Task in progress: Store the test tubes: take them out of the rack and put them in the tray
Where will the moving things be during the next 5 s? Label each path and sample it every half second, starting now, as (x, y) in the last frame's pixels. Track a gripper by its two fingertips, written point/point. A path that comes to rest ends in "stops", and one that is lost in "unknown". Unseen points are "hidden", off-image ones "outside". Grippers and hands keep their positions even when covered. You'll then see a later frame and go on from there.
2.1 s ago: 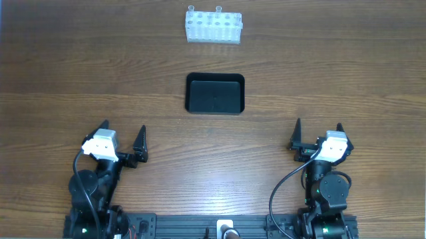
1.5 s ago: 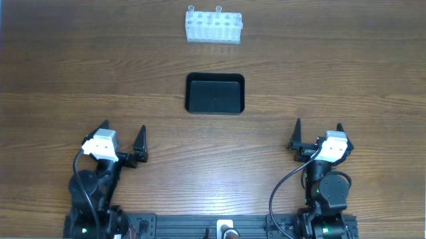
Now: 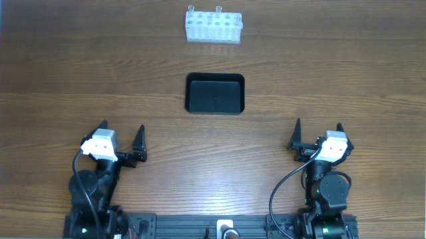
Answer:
left gripper: (105, 120)/(142, 124) (105, 120)/(142, 124) (97, 96)/(137, 102) (114, 48)/(162, 53) (142, 18)/(187, 22) (162, 10)/(201, 10) (172, 12)/(201, 11) (181, 11)/(198, 11) (185, 11)/(196, 11) stops

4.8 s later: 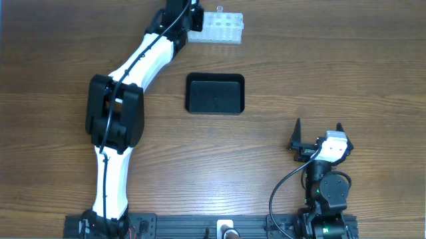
clear test tube: (193, 21) hidden (194, 70) (192, 81) (193, 85) (195, 89) (196, 94) stops
left gripper: (188, 11)/(195, 11) outside (190, 62)/(197, 62) (189, 71)/(196, 71) (190, 74)/(197, 75) (190, 76)/(200, 77) (189, 78)/(203, 79) (185, 54)/(207, 56) (190, 28)/(217, 29) (198, 20)/(220, 21) (207, 19)/(215, 20)

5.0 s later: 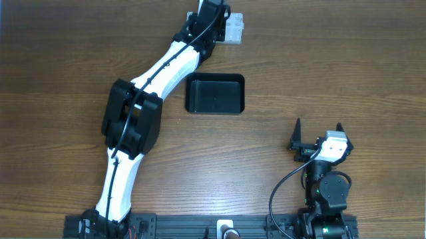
clear test tube: hidden hidden hidden hidden (198, 48) (203, 73) (206, 86) (205, 93) (205, 96) stops
left gripper: (207, 19)/(215, 20) (208, 19)/(215, 20) (208, 18)/(215, 18) (203, 7)/(210, 8) (197, 33)/(204, 34) (200, 64)/(207, 65) (203, 76)/(210, 77) (201, 79)/(211, 81) (199, 78)/(213, 80) (103, 37)/(154, 39) (79, 90)/(122, 86)

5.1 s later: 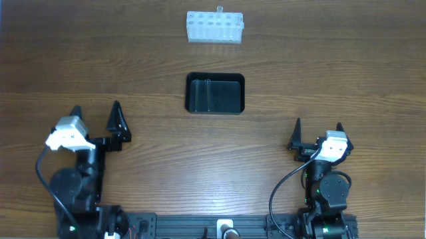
left gripper: (77, 106)/(116, 100) (91, 117)/(126, 115) (94, 121)/(129, 118) (98, 125)/(131, 121) stops
right gripper: (299, 118)/(339, 123) (299, 118)/(339, 123) (299, 118)/(339, 123) (299, 118)/(339, 123) (299, 118)/(339, 123) (299, 118)/(339, 123) (300, 111)/(339, 116) (271, 66)/(319, 68) (210, 44)/(257, 41) (197, 30)/(241, 28) (196, 19)/(238, 17)

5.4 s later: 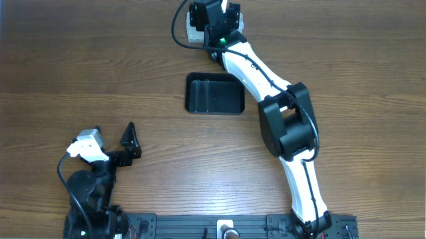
right gripper: (195, 10)/(235, 9) (201, 11)/(230, 11) (208, 12)/(226, 12) (213, 12)/(224, 12) (216, 12)/(224, 12) (217, 6)/(224, 6) (228, 13)/(235, 13) (226, 47)/(234, 47) (218, 77)/(225, 77) (217, 76)/(226, 77) (223, 58)/(239, 59)

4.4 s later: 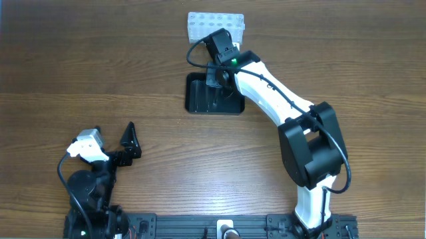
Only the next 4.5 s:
clear test tube: (218, 91) (221, 94) (224, 98) (227, 101) stops
right gripper: (216, 80)/(224, 81) (222, 62)/(237, 62) (227, 43)/(249, 44) (232, 25)/(262, 25) (233, 27)/(256, 27) (235, 27)/(254, 27) (236, 27)/(250, 27) (237, 27)/(246, 27) stops

